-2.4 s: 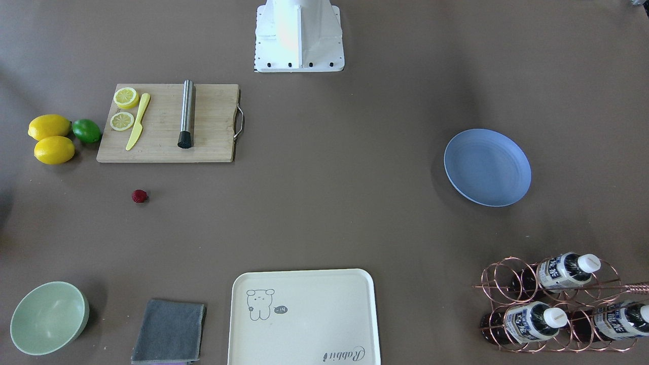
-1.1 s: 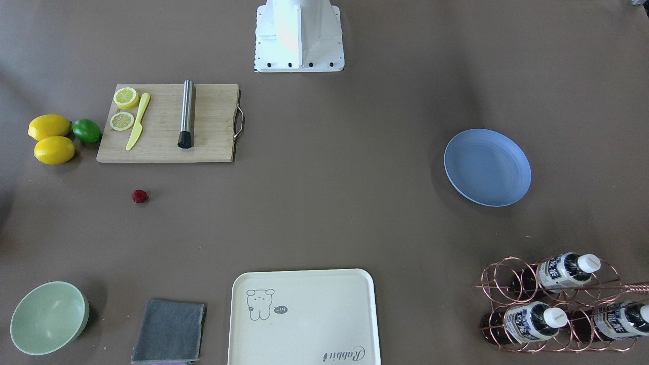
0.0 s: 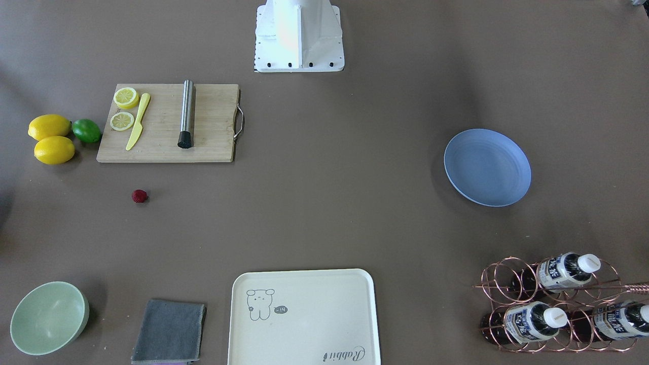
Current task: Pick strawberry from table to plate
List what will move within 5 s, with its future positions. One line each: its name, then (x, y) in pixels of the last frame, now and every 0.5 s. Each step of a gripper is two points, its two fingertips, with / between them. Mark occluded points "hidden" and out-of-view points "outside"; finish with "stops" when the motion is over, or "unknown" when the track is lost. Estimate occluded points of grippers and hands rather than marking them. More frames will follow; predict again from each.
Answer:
blue plate: (488, 167) (488, 167) (488, 167) (488, 167) (488, 167) (488, 167) (488, 167) (488, 167) (482, 169) (476, 171) (454, 172)
robot's left gripper: outside outside outside outside outside/(622, 131) (592, 148)/(561, 147) (547, 163)/(519, 163) (538, 169)/(513, 169) (533, 171)/(511, 172) (518, 171)/(517, 171) (478, 169)/(477, 169)

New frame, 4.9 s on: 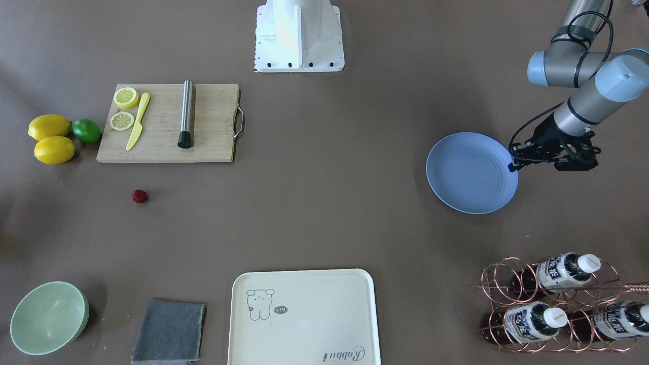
blue plate: (472, 172) (364, 168) (307, 157) (294, 154) stops
red strawberry: (140, 196) (140, 196) (140, 196) (140, 196) (140, 196) (140, 196) (140, 196) (141, 195) (144, 193) (177, 186) (243, 161)
robot's left gripper: (491, 169)/(490, 169) (405, 159)/(404, 159) (339, 145)/(338, 146) (333, 146)/(331, 146) (344, 145)/(324, 146) (355, 146)/(327, 148) (358, 147)/(330, 149) (358, 147)/(330, 150) (359, 148)/(331, 150) (391, 143)/(361, 148) (450, 157)/(417, 160)
robot's right gripper: outside outside (6, 143)/outside (34, 151)/outside (91, 174)/(49, 185) (140, 195)/(102, 203) (151, 195)/(116, 203) (148, 197)/(125, 202) (151, 195)/(138, 198) (206, 182)/(194, 185) (277, 157)/(265, 158)

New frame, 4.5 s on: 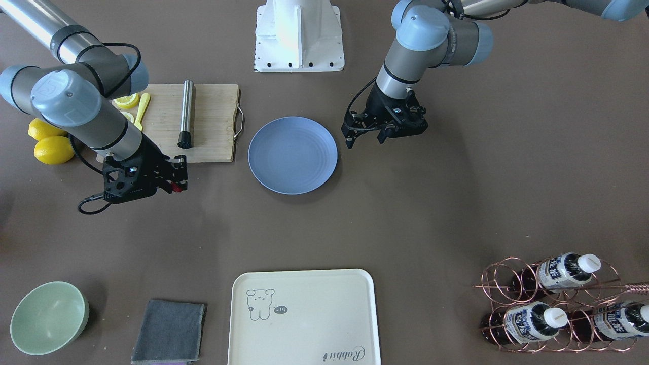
red strawberry: (176, 187) (242, 161) (288, 145) stops
robot's left gripper: (391, 143)/(360, 148) (449, 157)/(417, 160) (463, 158)/(431, 162) (463, 157)/(430, 161) (464, 157)/(431, 161) (494, 156)/(459, 160) (598, 147)/(556, 148) outside/(647, 133) outside outside outside
robot's right gripper: (205, 182)/(193, 185) (277, 157)/(265, 158) (296, 147)/(284, 148) (298, 152)/(287, 153) (302, 154)/(279, 156) (241, 161)/(202, 164) (62, 171)/(16, 180) outside outside outside outside

